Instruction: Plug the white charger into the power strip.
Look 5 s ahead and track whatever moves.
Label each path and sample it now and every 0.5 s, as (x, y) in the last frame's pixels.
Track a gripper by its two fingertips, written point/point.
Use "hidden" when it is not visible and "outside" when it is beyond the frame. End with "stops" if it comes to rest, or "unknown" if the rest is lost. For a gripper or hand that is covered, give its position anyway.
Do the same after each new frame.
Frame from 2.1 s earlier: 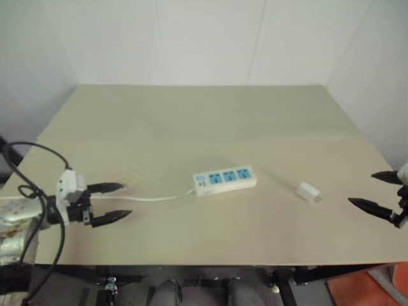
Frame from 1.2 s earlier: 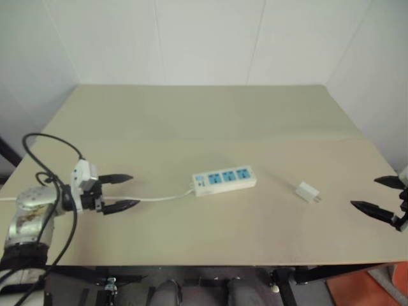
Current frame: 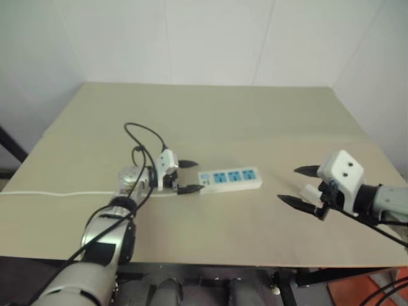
white power strip with blue sockets: (230, 180) (231, 180) (231, 179) (226, 193) (224, 196) (224, 196) (224, 198) (225, 202) (227, 206) stops
left gripper: (198, 164)/(205, 186) (203, 171)/(211, 194) (203, 173)/(212, 193) (197, 184)/(202, 207) (194, 187)/(200, 211) (195, 184)/(199, 210) (201, 186)/(203, 212) (202, 188)/(203, 213) (203, 190)/(203, 213) stops
right gripper: (293, 170)/(277, 195) (291, 168)/(275, 193) (293, 168)/(275, 192) (289, 175)/(272, 199) (282, 178)/(267, 201) (284, 177)/(268, 201) (287, 173)/(272, 196) (292, 171)/(279, 192) (296, 168)/(285, 187) (302, 171)/(292, 191) (307, 179)/(297, 197)

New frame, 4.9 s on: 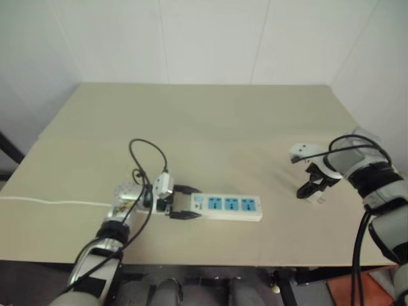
white charger: (311, 194) (311, 194) (285, 188) (251, 182) (223, 184) (213, 192) (215, 193) (215, 196) stops
right gripper: (307, 177)/(297, 196) (304, 184)/(295, 198) (278, 179)/(270, 190) (245, 171)/(240, 181) (218, 173)/(213, 183) (208, 182)/(203, 193) (210, 183)/(206, 193) (210, 186)/(206, 196) (211, 187)/(207, 197) (211, 189)/(206, 199) (210, 190)/(206, 200)

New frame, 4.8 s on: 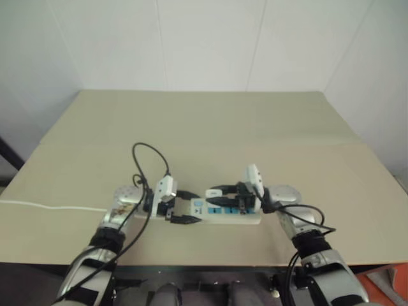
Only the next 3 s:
left gripper: (201, 198)/(202, 220) (201, 198)/(202, 221) (201, 198)/(202, 221) (187, 196)/(185, 221) (170, 193)/(165, 220) (162, 192)/(157, 221) (159, 194)/(156, 223)
right gripper: (210, 189)/(205, 200) (211, 190)/(206, 202) (212, 191)/(207, 204) (234, 187)/(232, 208) (263, 184)/(262, 210) (283, 186)/(282, 215) (296, 193)/(295, 222)

